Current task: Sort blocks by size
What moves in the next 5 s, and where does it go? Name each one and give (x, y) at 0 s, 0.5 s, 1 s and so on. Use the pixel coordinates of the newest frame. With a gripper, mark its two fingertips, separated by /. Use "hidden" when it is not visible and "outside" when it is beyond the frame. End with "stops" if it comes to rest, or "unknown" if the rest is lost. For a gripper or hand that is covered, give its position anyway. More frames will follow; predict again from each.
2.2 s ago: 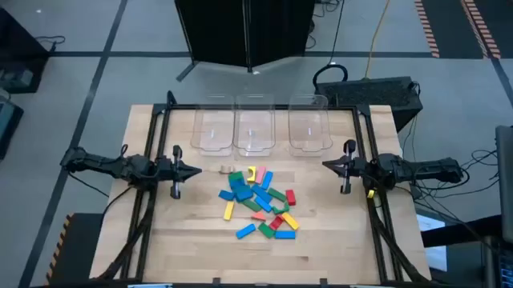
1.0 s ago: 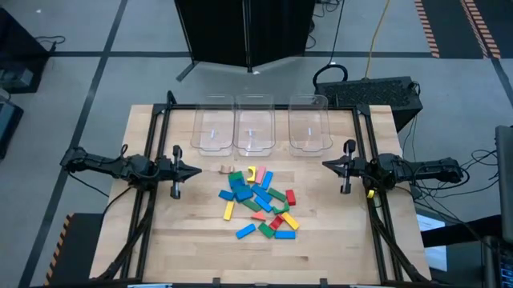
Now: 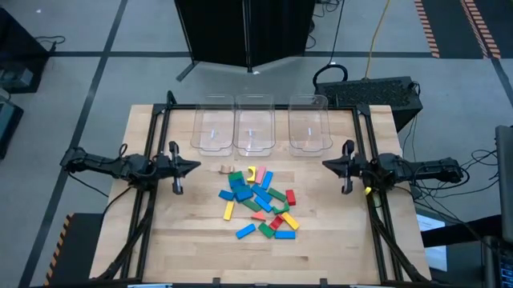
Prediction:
robot's left gripper: (201, 164)/(201, 164) (201, 165)/(201, 165) (197, 156)/(197, 156) (199, 149)/(201, 155) (200, 148)/(203, 154) (203, 153)/(205, 159) (203, 153)/(206, 159) (205, 152)/(207, 158) (206, 156)/(208, 162) (209, 162)/(210, 168) (219, 163)/(221, 169)
robot's right gripper: (323, 163)/(323, 163) (325, 160)/(325, 160) (321, 156)/(321, 156) (305, 151)/(306, 147) (287, 143)/(290, 137) (284, 146)/(286, 139) (279, 166)/(281, 160) (280, 170)/(281, 163) (278, 172)/(280, 166) (279, 184)/(280, 178) (281, 185)/(283, 180)

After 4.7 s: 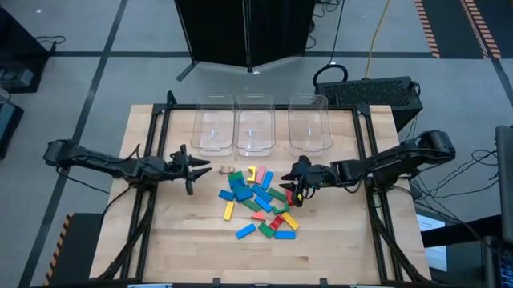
green rectangular block: (277, 194) (277, 194) (277, 194) (277, 194) (277, 194) (277, 193) (277, 193) (278, 193) (285, 177) (295, 151) (306, 130)
robot's left gripper: (211, 163)/(213, 169) (226, 164)/(228, 170) (240, 169)/(241, 175) (242, 169)/(243, 176) stops
robot's right gripper: (279, 185)/(280, 179) (282, 185)/(283, 179) (285, 185)/(286, 179) (280, 188)/(282, 181) (277, 196)/(280, 185) (277, 200)/(279, 189) (277, 200)/(280, 191) (279, 197)/(280, 193) (282, 185)/(283, 180) (296, 152)/(299, 147) (306, 133)/(309, 129)

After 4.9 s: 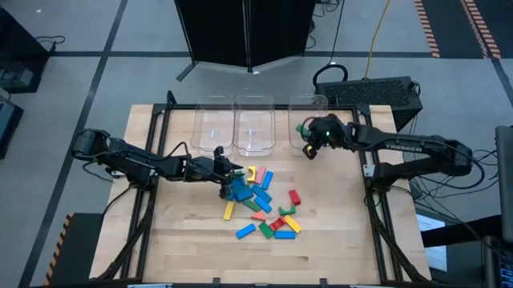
robot's right gripper: (304, 136)/(307, 132) (309, 128)/(312, 125) (303, 127)/(307, 124) (303, 131)/(307, 126) (302, 127)/(307, 120) (297, 136)/(301, 127) (279, 167)/(278, 157) (272, 179)/(268, 170) (269, 184)/(264, 176) stops

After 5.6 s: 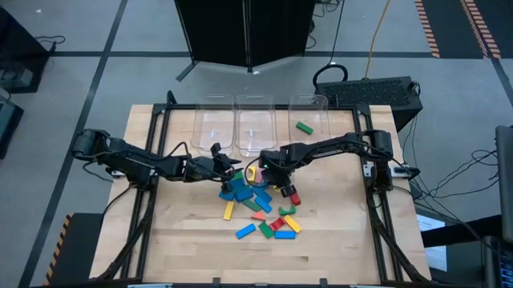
blue rectangular block: (267, 182) (275, 183) (281, 164) (295, 134) (301, 124) (301, 128) (298, 132) (298, 132) hidden (298, 132) (298, 132)
robot's right gripper: (278, 185)/(276, 181) (283, 184)/(281, 179) (288, 164)/(287, 159) (302, 136)/(302, 131) (308, 124)/(309, 120) (305, 133)/(307, 129) (303, 136)/(306, 131) (299, 132)/(302, 126) (291, 135)/(293, 127) (284, 157)/(284, 148) (284, 180)/(284, 170)

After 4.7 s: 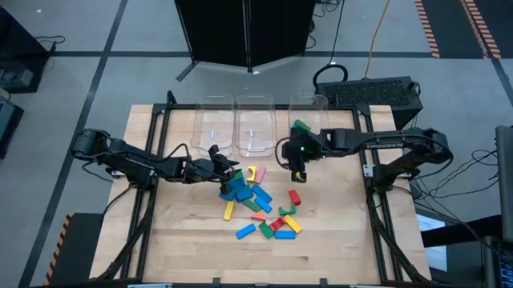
yellow rectangular block: (293, 224) (293, 224) (293, 224) (293, 224) (294, 222) (296, 219) (298, 212) (302, 185) (303, 160) (303, 148) (304, 135)
robot's right gripper: (283, 165)/(283, 155) (287, 193)/(288, 183) (293, 221)/(294, 211) (291, 229)/(295, 220) (295, 224)/(299, 217) (298, 223)/(300, 218) (299, 217)/(301, 212) (304, 187)/(306, 182) (305, 160)/(307, 156) (306, 134)/(309, 130) (306, 125)/(309, 121)

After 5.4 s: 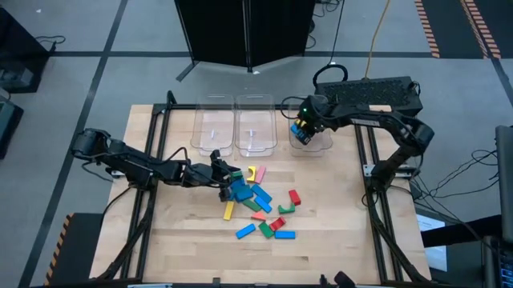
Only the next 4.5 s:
robot's left gripper: (241, 170)/(243, 176) (241, 170)/(243, 176) (241, 170)/(243, 176) (241, 170)/(243, 176) (241, 170)/(243, 176) (241, 170)/(243, 176) (241, 170)/(243, 176) (241, 173)/(243, 179) (240, 186)/(240, 193) (235, 193)/(235, 200)
robot's right gripper: (305, 129)/(308, 126) (303, 127)/(307, 124) (303, 125)/(307, 123) (302, 127)/(307, 123) (302, 124)/(308, 120) (304, 136)/(308, 130) (290, 163)/(293, 156) (276, 184)/(278, 176) (263, 194)/(266, 187) (260, 195)/(264, 189)

